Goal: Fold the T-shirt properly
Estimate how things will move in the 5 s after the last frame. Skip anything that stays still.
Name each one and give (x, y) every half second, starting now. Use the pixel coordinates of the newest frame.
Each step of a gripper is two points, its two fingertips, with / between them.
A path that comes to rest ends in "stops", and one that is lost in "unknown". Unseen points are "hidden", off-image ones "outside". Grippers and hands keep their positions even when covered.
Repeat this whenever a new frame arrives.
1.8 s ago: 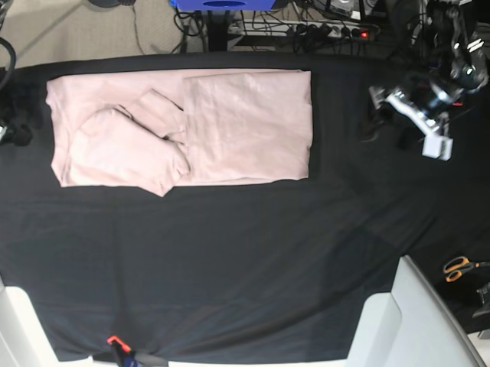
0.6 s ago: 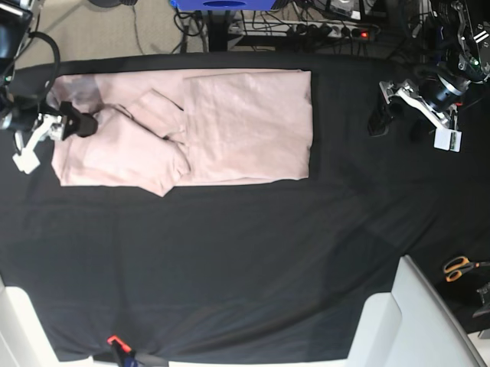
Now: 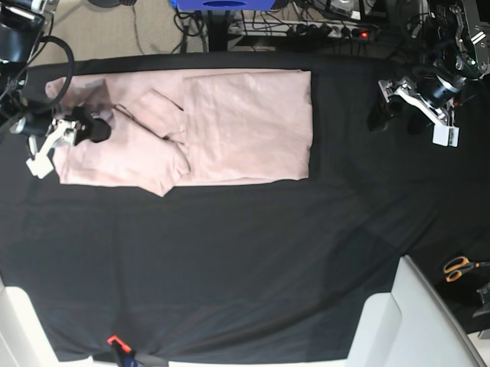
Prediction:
pink T-shirt: (181, 128) (185, 128) (195, 128) (213, 128) (231, 128) (236, 128) (239, 129) (241, 129) stops
robot's left gripper: (409, 132)/(373, 129) (409, 132)/(373, 129) (413, 124)/(377, 119) (451, 101)/(436, 101) (446, 77)/(430, 75) (444, 81)/(428, 78) (445, 86)/(429, 83) (442, 85)/(426, 82) (442, 85)/(426, 82) (442, 84)/(426, 82) (439, 81)/(423, 80)
robot's right gripper: (108, 134)/(88, 128) (101, 127)/(100, 126) (105, 137)/(103, 137) (149, 135)/(147, 136) (206, 131)/(203, 132) (219, 127)/(216, 127) (230, 136)/(228, 136) (248, 139)/(245, 139) (256, 129)/(253, 130) (271, 130)/(245, 136) (297, 116)/(272, 129)

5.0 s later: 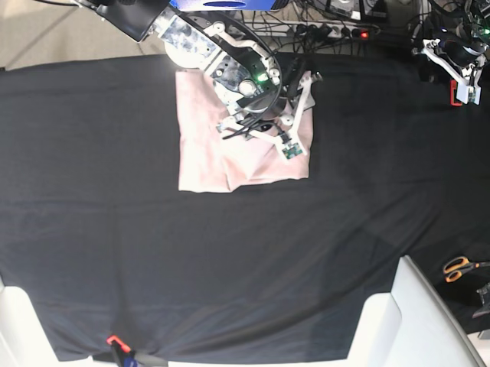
robot's left gripper: (439, 81)/(423, 80) (439, 83)/(424, 81) (440, 83)/(424, 82) (440, 88)/(424, 87) (440, 86)/(425, 85) (441, 86)/(425, 85) (441, 88)/(425, 86) (441, 88)/(425, 87) (389, 112)/(374, 109) (369, 124)/(337, 120) (310, 130)/(280, 124)
robot's right gripper: (297, 116)/(272, 129) (328, 111)/(305, 127) (268, 165)/(267, 165) (230, 124)/(230, 124) (248, 136)/(247, 136) (276, 159)/(275, 159) (319, 172)/(318, 172) (276, 119)/(275, 119) (239, 135)/(238, 135) (179, 147)/(179, 147) (172, 136)/(171, 136)

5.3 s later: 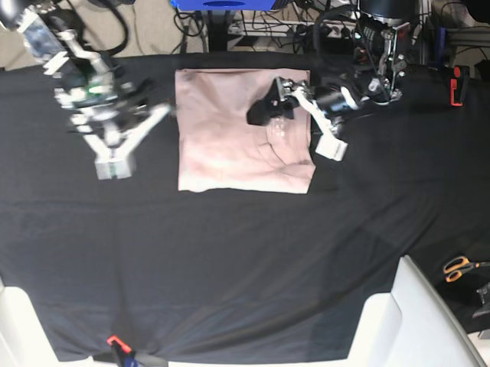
pink T-shirt: (245, 130) (255, 130) (265, 131) (247, 152) (240, 159) (238, 162) (237, 167) stops
robot's left gripper: (284, 128)/(251, 118) (259, 113)/(257, 111) (295, 138)/(294, 134) (269, 181)/(269, 177) (245, 187)/(245, 183) (245, 193)/(245, 189) (247, 232)/(250, 191) (266, 264)/(265, 261) (372, 143)/(372, 143) (394, 99)/(394, 99) (396, 101)/(396, 101)
robot's right gripper: (137, 145)/(137, 145) (75, 146)/(74, 146) (81, 145)/(81, 145) (86, 145)/(86, 145) (85, 145)/(85, 145) (84, 145)/(84, 145) (84, 145)/(84, 145) (125, 142)/(125, 142) (168, 124)/(157, 123) (174, 109)/(158, 100) (194, 117)/(179, 110)

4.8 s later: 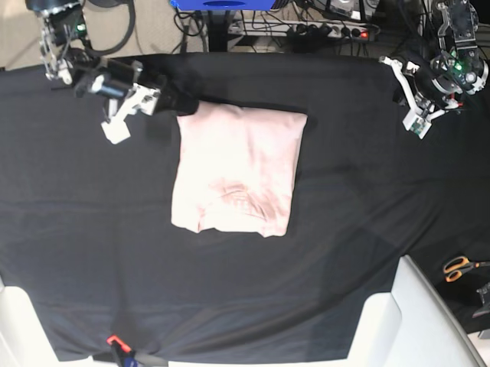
robot's left gripper: (396, 101)/(396, 101) (396, 101)/(396, 101) (396, 101)/(396, 101) (396, 101)/(396, 101) (396, 101)/(396, 101) (396, 101)/(396, 101) (396, 102)/(396, 102) (380, 122)/(380, 122) (297, 162)/(297, 162) (277, 132)/(277, 132) (305, 130)/(305, 129)
robot's right gripper: (191, 115)/(175, 107) (192, 122)/(182, 117) (192, 121)/(182, 116) (191, 118)/(186, 116) (183, 124)/(182, 123) (183, 122)/(178, 116) (177, 124)/(170, 105) (132, 100)/(130, 100) (199, 126)/(197, 128) stops

